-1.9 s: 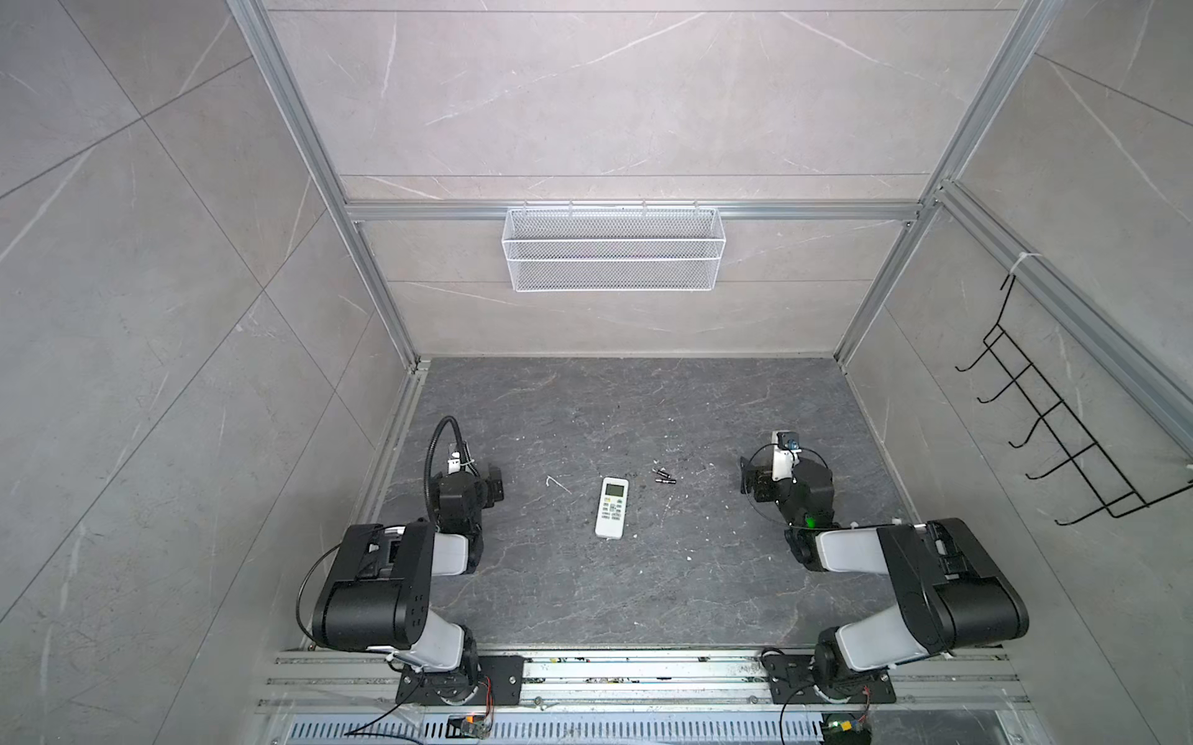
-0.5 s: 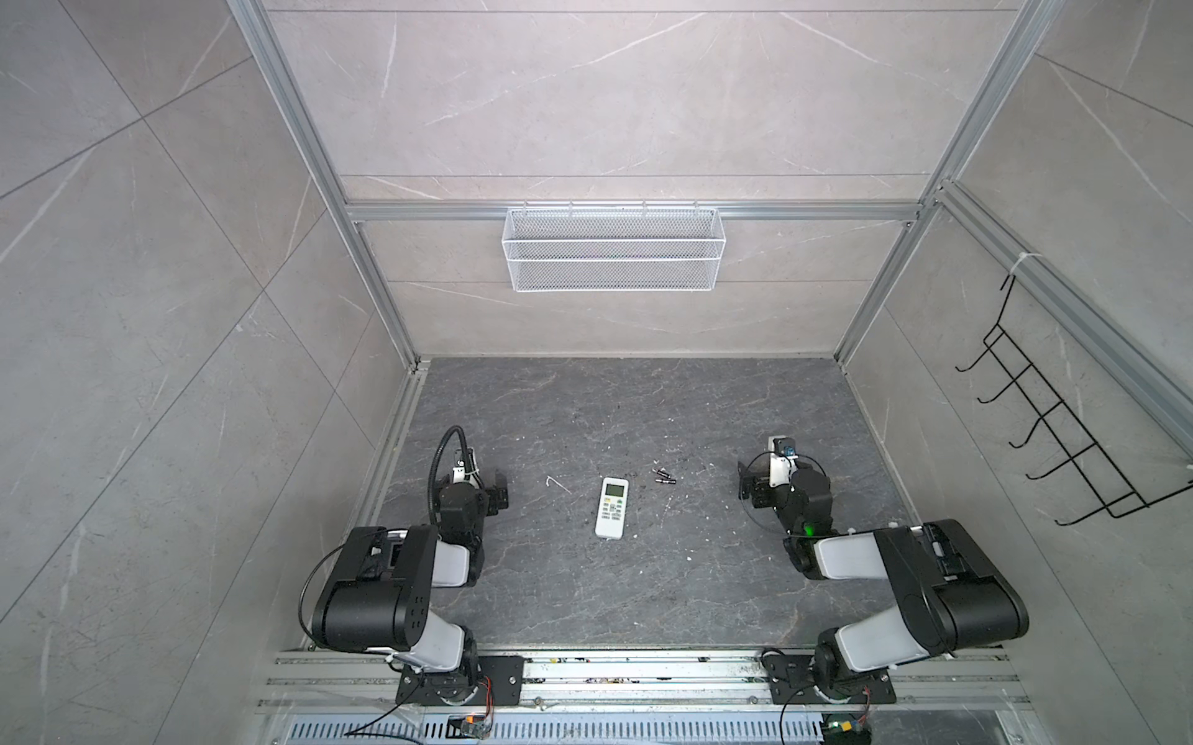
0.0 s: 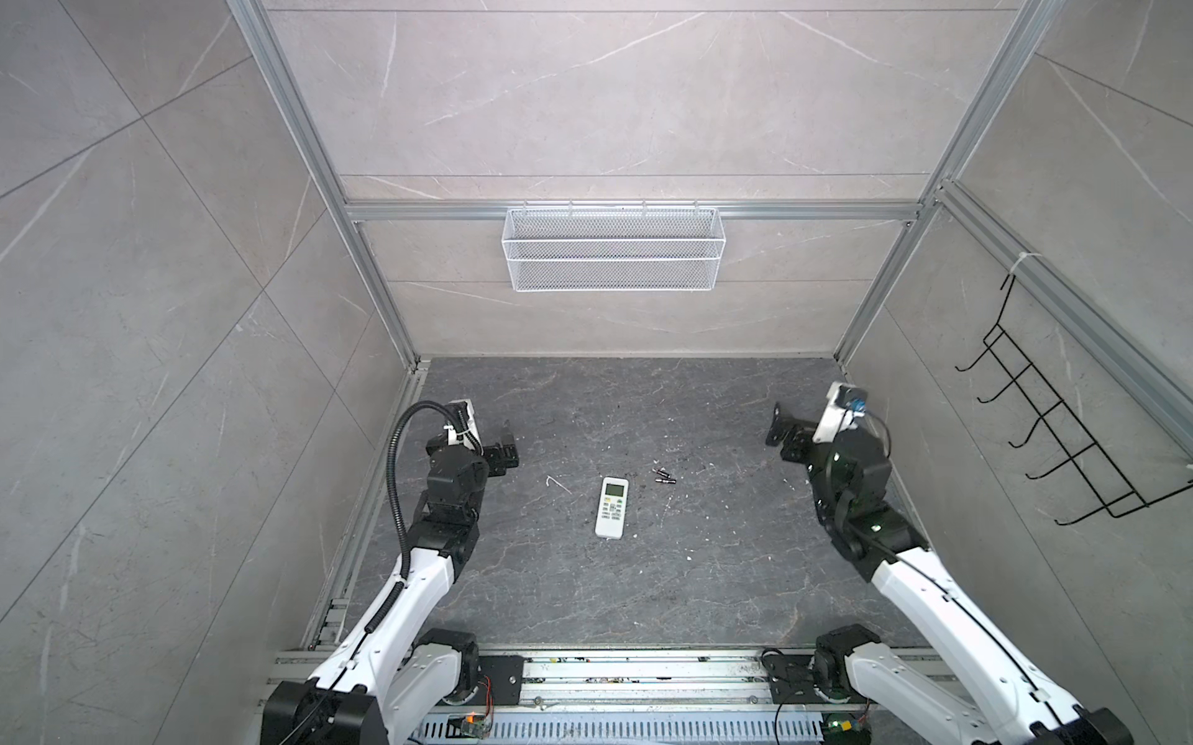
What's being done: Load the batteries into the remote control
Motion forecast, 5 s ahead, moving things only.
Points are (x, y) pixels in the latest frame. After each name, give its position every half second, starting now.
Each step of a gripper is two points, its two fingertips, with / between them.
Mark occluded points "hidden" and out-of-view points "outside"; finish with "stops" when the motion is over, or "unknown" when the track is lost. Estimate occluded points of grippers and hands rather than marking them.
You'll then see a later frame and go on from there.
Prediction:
white remote control: (611, 507) (611, 507) (611, 507) (611, 507) (611, 507) (611, 507) (613, 507) (611, 476) (615, 448) stops
robot's left gripper: (454, 431)/(504, 424) (438, 501)/(481, 470) (494, 511)/(536, 487) (572, 494)/(603, 491) (586, 497)/(626, 499) (597, 505)/(632, 511) (604, 506)/(627, 511) (608, 479)/(625, 470) (617, 452)/(621, 438) stops
robot's right gripper: (777, 406)/(829, 415) (771, 446)/(818, 467) (767, 467)/(813, 485) (720, 496)/(758, 507) (709, 516)/(745, 527) (704, 518)/(738, 528) (715, 524)/(750, 536) (690, 501)/(711, 516) (625, 475)/(640, 487) (606, 458)/(617, 469) (600, 452)/(611, 462)

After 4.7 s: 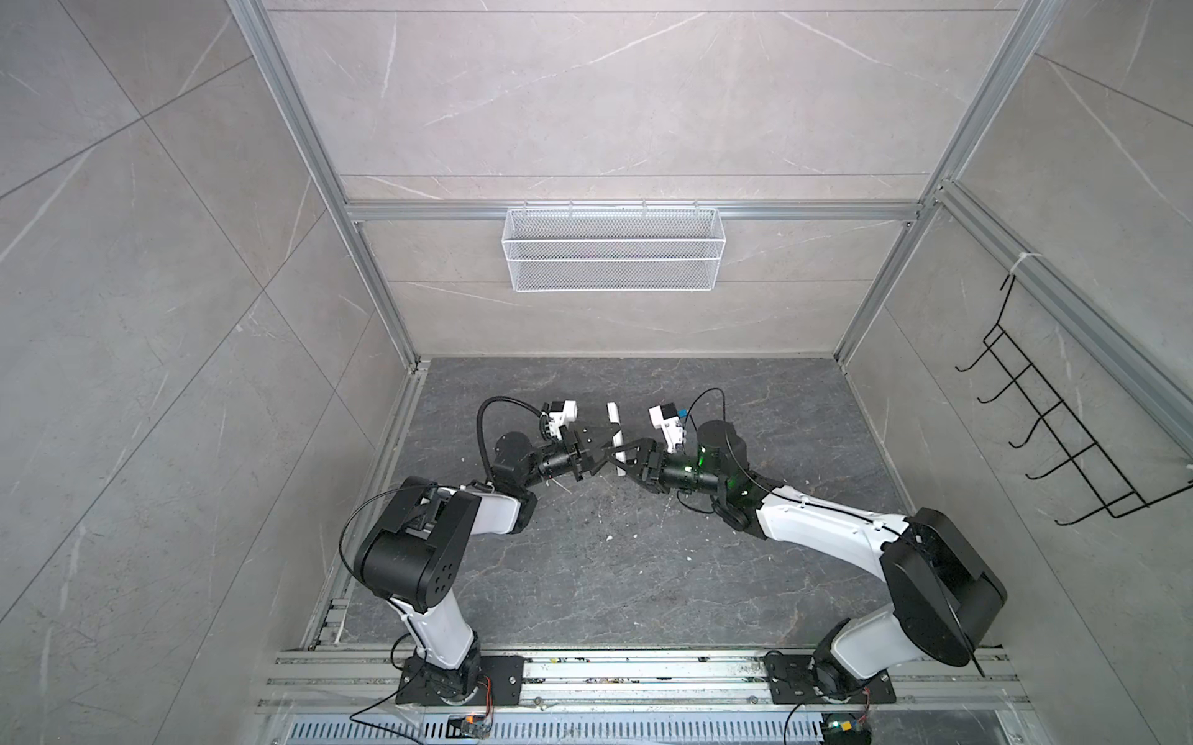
white remote control: (617, 438) (613, 441) (608, 444) (599, 450) (585, 457) (574, 463) (574, 465) (574, 468) (574, 471) (578, 477) (563, 479)
robot's left gripper: (622, 445)/(621, 430) (618, 447)/(616, 432) (599, 455)/(596, 431) (564, 443)/(571, 420) (563, 452)/(572, 433) (568, 453)/(573, 441) (569, 456)/(571, 451) (571, 461)/(573, 456) (566, 463)/(567, 458) (567, 466)/(569, 463) (553, 468)/(556, 465)
robot's right gripper: (605, 455)/(616, 466) (598, 453)/(608, 462) (598, 462)/(612, 467) (589, 474)/(609, 471) (579, 487)/(600, 481) (566, 487)/(587, 478) (570, 490)/(591, 479) (561, 487)/(592, 471) (597, 470)/(642, 465) (614, 481)/(652, 488) (585, 473)/(610, 485)

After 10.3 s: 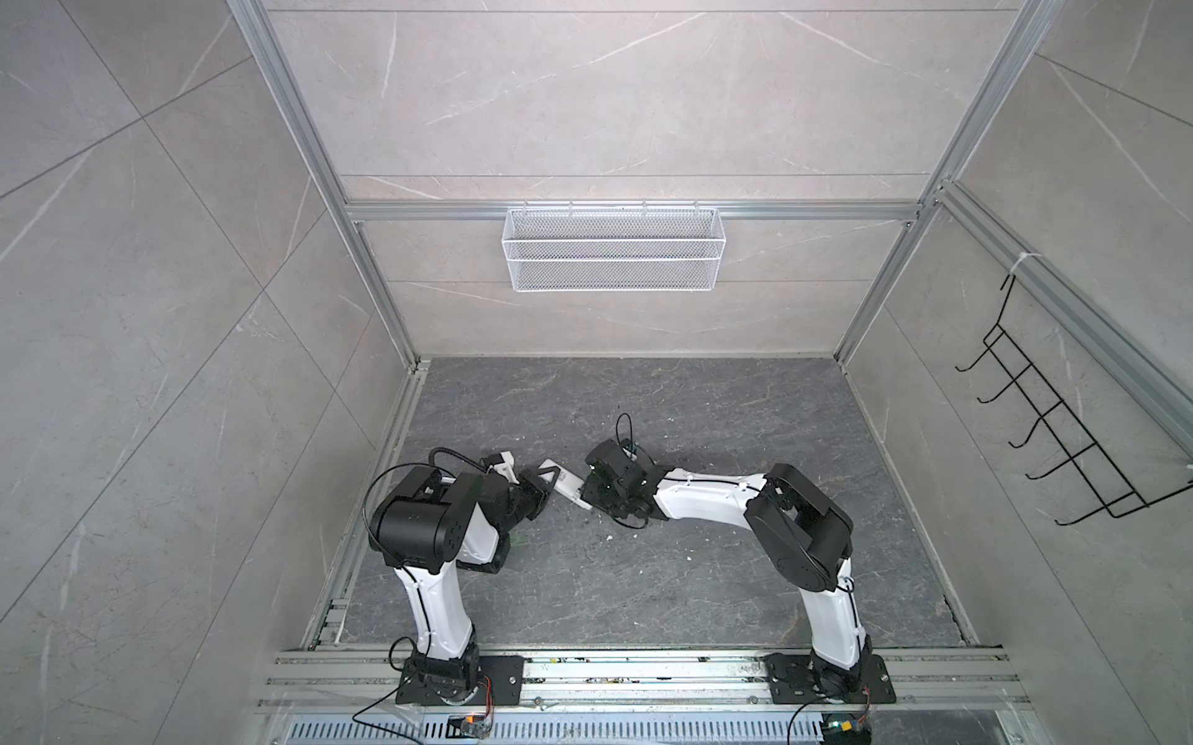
white remote control: (569, 484) (565, 482) (565, 481) (564, 481) (564, 481) (565, 481) (567, 451) (576, 438) (576, 438) (579, 442) (581, 449)
white battery cover: (583, 495) (580, 494) (580, 492) (579, 492) (579, 492) (580, 492) (583, 460) (593, 449) (593, 448) (595, 453) (598, 466)
robot's left gripper: (555, 474)/(557, 470) (554, 474)/(556, 470) (554, 472)/(556, 468) (554, 472)/(556, 468) (553, 473)/(554, 469) (553, 471)/(554, 467) (556, 442)/(557, 438) (566, 430)/(566, 425) (567, 426)/(568, 422) (568, 433)/(569, 429) (573, 443)/(574, 439)
robot's right gripper: (583, 489)/(598, 498) (591, 492)/(609, 499) (577, 484)/(600, 501) (576, 484)/(588, 497) (581, 487)/(591, 497) (588, 485)/(607, 502) (594, 460)/(613, 480) (586, 439)/(601, 460) (584, 437)/(592, 448) (592, 446)/(596, 453) (597, 458)/(604, 468)

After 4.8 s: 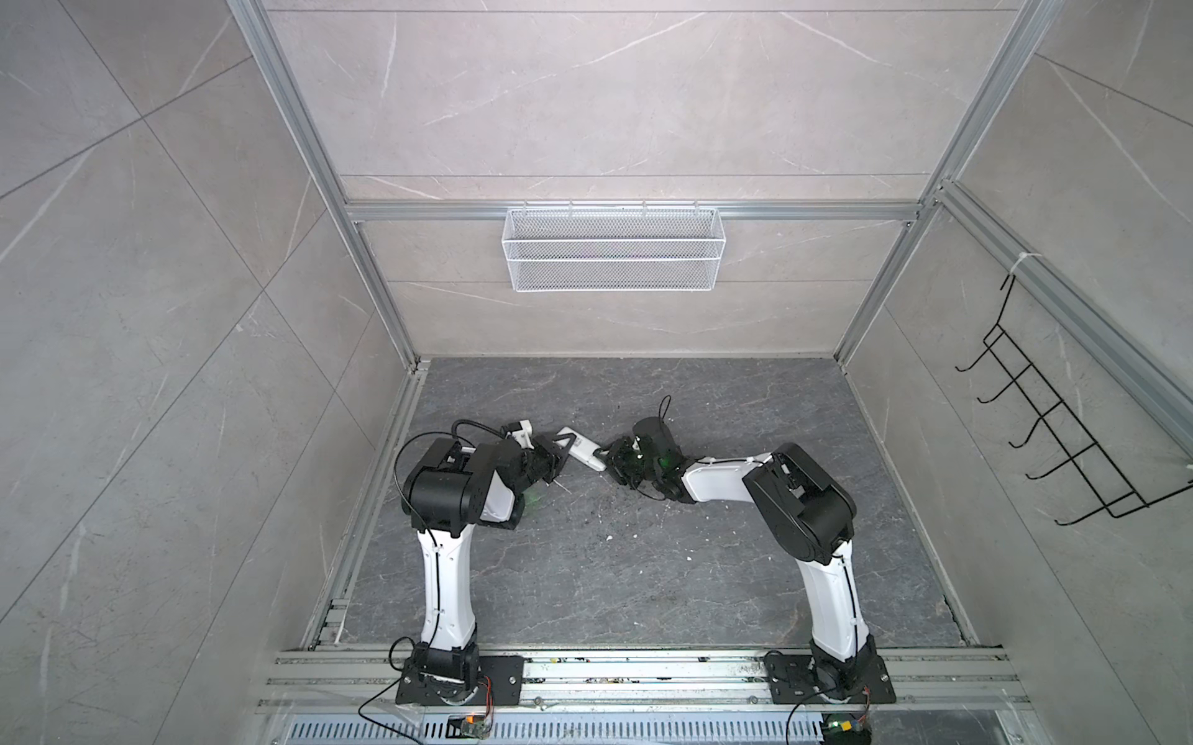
white remote control: (583, 449) (578, 449) (568, 447) (555, 442) (547, 431) (581, 424) (595, 415) stops
white battery cover: (598, 462) (598, 471) (591, 473) (564, 462) (553, 456) stops
robot's left gripper: (572, 440)/(573, 436) (572, 442)/(573, 439) (566, 442)/(567, 438) (540, 425)/(542, 422) (540, 425)/(541, 422) (569, 419)/(569, 415) (589, 405)/(588, 400) stops
robot's right gripper: (596, 454)/(603, 463) (598, 460)/(609, 472) (605, 462)/(623, 477) (619, 469)/(642, 480) (612, 472)/(635, 481) (591, 433)/(609, 452) (602, 418)/(611, 433) (601, 411)/(606, 421) (604, 411)/(606, 416) (599, 411)/(601, 415) (594, 410)/(596, 415)

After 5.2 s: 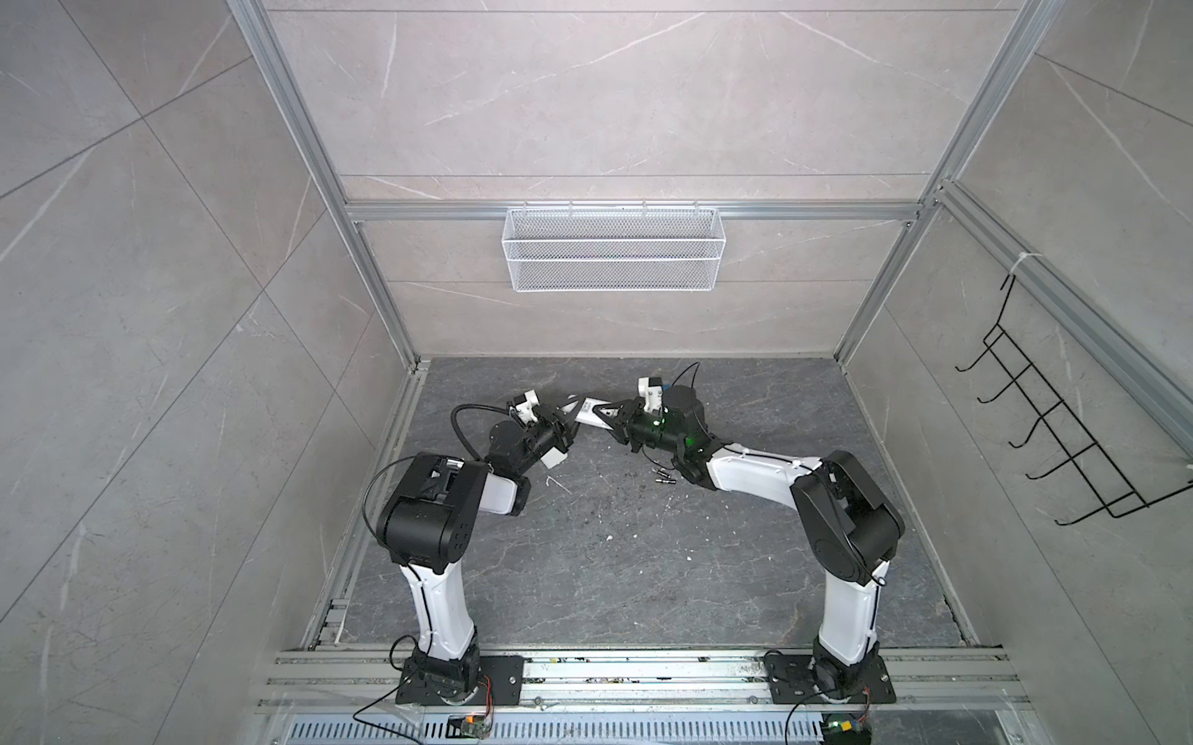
white remote control: (596, 413) (595, 415) (593, 419) (593, 447) (587, 467) stops
robot's left gripper: (587, 404)/(586, 399) (589, 408)/(587, 398) (589, 408)/(588, 403) (584, 445)/(585, 441) (579, 460)/(581, 457) stops
robot's right gripper: (594, 410)/(595, 415) (592, 412)/(594, 417) (590, 406)/(599, 427) (655, 432)/(695, 438) (675, 467)/(698, 463) (660, 487)/(684, 480) (658, 487)/(682, 478) (655, 485)/(676, 476) (654, 488)/(670, 481) (653, 490)/(668, 483) (648, 496)/(660, 491)

